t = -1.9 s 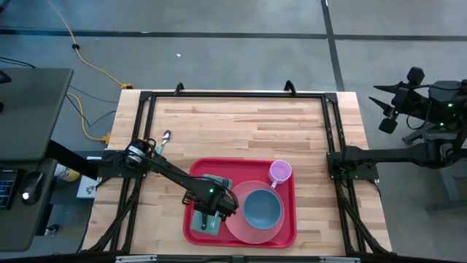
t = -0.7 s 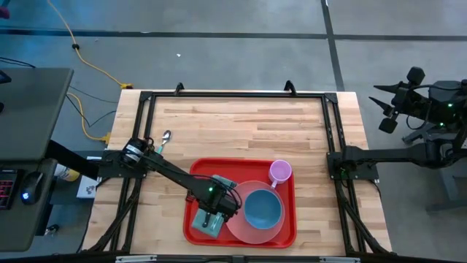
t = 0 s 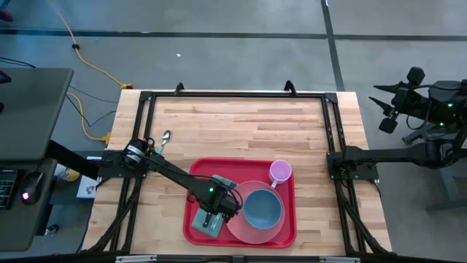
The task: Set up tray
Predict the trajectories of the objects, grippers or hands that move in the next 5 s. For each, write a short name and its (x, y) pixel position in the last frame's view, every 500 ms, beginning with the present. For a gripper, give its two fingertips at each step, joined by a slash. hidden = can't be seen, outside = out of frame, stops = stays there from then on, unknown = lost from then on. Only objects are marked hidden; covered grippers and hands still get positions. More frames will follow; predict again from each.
robot's left gripper: (210, 208)/(213, 209) (208, 205)/(216, 209) (195, 187)/(202, 190) (177, 149)/(186, 156) (158, 138)/(168, 146) (153, 140)/(162, 148) (155, 143)/(165, 149) (155, 146)/(165, 152) (157, 147)/(167, 152) (157, 146)/(166, 150) (161, 146)/(162, 146)
robot's right gripper: (367, 97)/(371, 88) (367, 97)/(371, 89) (366, 98)/(371, 89) (366, 97)/(371, 89) (366, 97)/(371, 90) (366, 97)/(371, 90) (363, 100)/(368, 92) (360, 101)/(364, 94) (357, 107)/(361, 99) stops

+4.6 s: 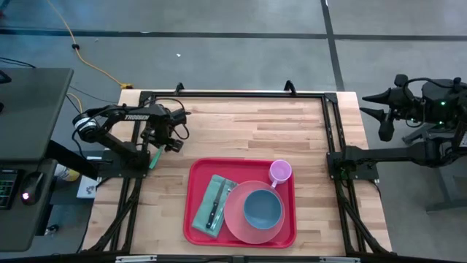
green-handled spoon: (160, 150) (165, 152) (171, 155) (176, 157) (184, 173) (193, 189) (200, 203) (203, 204) stops
robot's left gripper: (158, 146)/(166, 149) (161, 146)/(162, 146) (176, 138)/(177, 139) (179, 151)/(180, 152) (182, 186)/(183, 186) (199, 200)/(200, 200) (204, 196)/(205, 197) (206, 198)/(207, 198) (208, 201)/(209, 201) (206, 198)/(214, 203) (206, 190)/(213, 194)

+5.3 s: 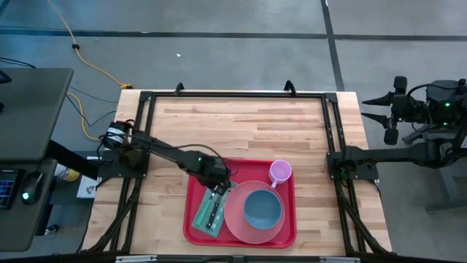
green-handled spoon: (207, 205) (207, 205) (207, 205) (206, 205) (206, 204) (204, 204) (198, 204) stops
black-handled knife: (217, 204) (217, 204) (217, 204) (217, 204) (215, 203) (213, 202) (206, 202) stops
metal fork: (223, 206) (223, 206) (223, 206) (222, 206) (222, 205) (220, 203) (213, 202) stops
teal napkin: (215, 206) (215, 206) (215, 206) (215, 206) (214, 205) (212, 204) (205, 202) stops
robot's left gripper: (210, 183)/(214, 185) (215, 176)/(216, 177) (212, 174)/(216, 177) (209, 171)/(215, 177) (213, 174)/(217, 178) (206, 175)/(207, 176) (196, 175)/(197, 176) (200, 168)/(203, 171) (201, 155)/(206, 160) (183, 128)/(188, 133) (154, 108)/(158, 116)
robot's right gripper: (358, 113)/(360, 105) (358, 113)/(360, 105) (358, 113)/(360, 104) (358, 113)/(360, 104) (358, 113)/(360, 104) (358, 113)/(360, 104) (358, 113)/(360, 104) (358, 112)/(360, 103) (358, 112)/(360, 104) (357, 114)/(360, 106) (382, 112)/(381, 104)

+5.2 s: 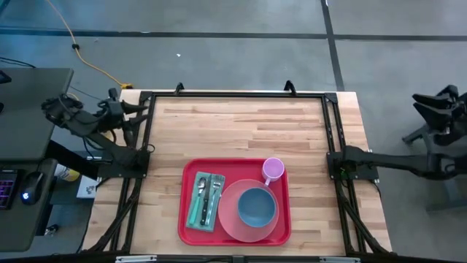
robot's left gripper: (149, 107)/(153, 115) (148, 109)/(151, 117) (140, 110)/(141, 118) (153, 131)/(153, 139) (168, 153)/(167, 161) (170, 143)/(171, 151) (177, 146)/(177, 154) (182, 136)/(182, 143) (183, 135)/(184, 142) stops
robot's right gripper: (408, 103)/(408, 97) (394, 115)/(395, 108) (435, 135)/(432, 126) (399, 138)/(396, 128) (382, 139)/(378, 130) (351, 142)/(347, 134) (333, 151)/(328, 143) (314, 156)/(310, 148) (300, 149)/(298, 142) (296, 151)/(295, 144) (295, 152)/(294, 146)

